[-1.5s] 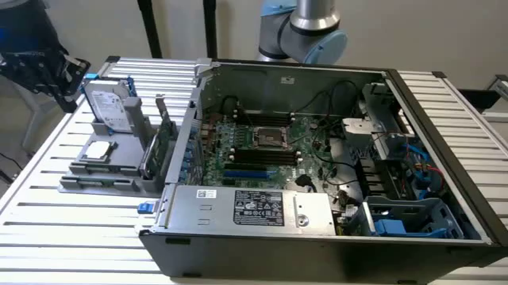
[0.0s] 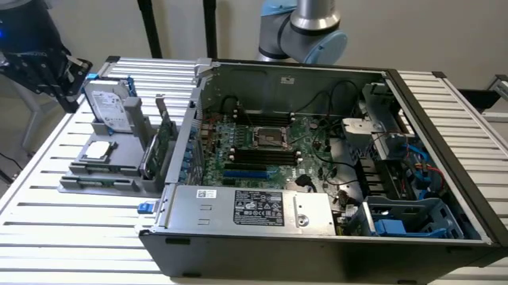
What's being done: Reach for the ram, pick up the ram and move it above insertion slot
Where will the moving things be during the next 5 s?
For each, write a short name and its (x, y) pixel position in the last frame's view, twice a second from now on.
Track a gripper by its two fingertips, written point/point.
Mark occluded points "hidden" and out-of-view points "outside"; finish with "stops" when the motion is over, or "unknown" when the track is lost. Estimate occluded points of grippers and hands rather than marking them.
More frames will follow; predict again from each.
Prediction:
gripper: (73, 110)/(72, 110) (81, 113)/(81, 113) (83, 118)/(83, 118) (84, 123)/(84, 123) (84, 126)/(84, 126) stops

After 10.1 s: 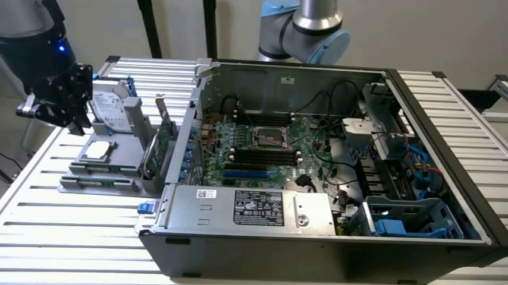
gripper: (84, 130)/(82, 133) (87, 128)/(78, 139) (89, 132)/(80, 143) (91, 136)/(82, 147) (92, 140)/(84, 151) (94, 145)/(85, 156) (95, 149)/(87, 160) (96, 154)/(88, 165) (97, 158)/(89, 170) (98, 163)/(91, 174) (99, 167)/(92, 178)

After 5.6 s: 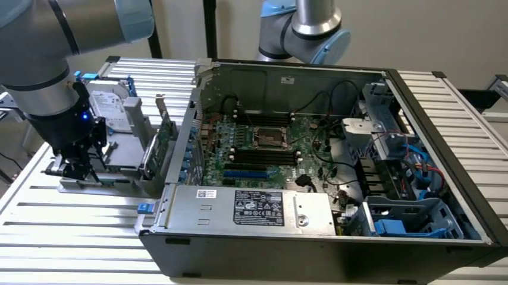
gripper: (101, 170)/(94, 182) (102, 173)/(96, 185) (103, 176)/(97, 187) (104, 178)/(98, 189) (104, 178)/(99, 189) (105, 177)/(100, 188) (105, 177)/(100, 188) (105, 177)/(100, 189) (105, 178)/(100, 188) (103, 182)/(102, 184) (103, 182)/(102, 184)

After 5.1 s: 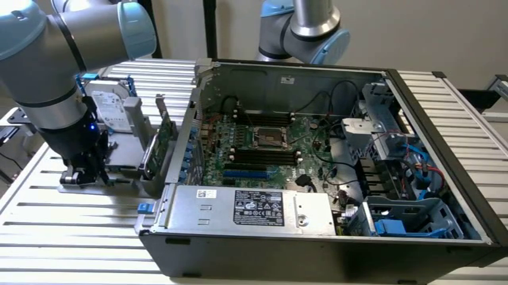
green RAM stick: (98, 183) (98, 183) (96, 180) (93, 175) (90, 169) (90, 161) (89, 153) (91, 144) (94, 135) (98, 126) (107, 121)
gripper: (103, 182)/(102, 184) (103, 182)/(102, 184) (102, 181)/(101, 182) (99, 176)/(99, 177) (96, 169)/(95, 170) (93, 162)/(93, 163) (94, 154)/(94, 155) (98, 145)/(97, 147) (101, 136)/(101, 138) (105, 126)/(104, 128) (110, 116)/(109, 117)

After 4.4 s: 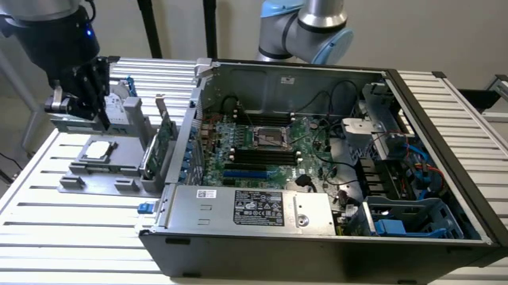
green RAM stick: (96, 127) (105, 122) (115, 117) (124, 112) (140, 110) (155, 109) (170, 108) (184, 107) (196, 107) (207, 106) (218, 105)
gripper: (104, 129)/(103, 130) (109, 118)/(108, 119) (120, 113)/(120, 114) (135, 111)/(135, 112) (151, 109)/(150, 111) (166, 108)/(166, 109) (180, 108)/(180, 109) (194, 107)/(194, 109) (206, 107)/(206, 109) (217, 107)/(217, 108) (227, 105)/(227, 106)

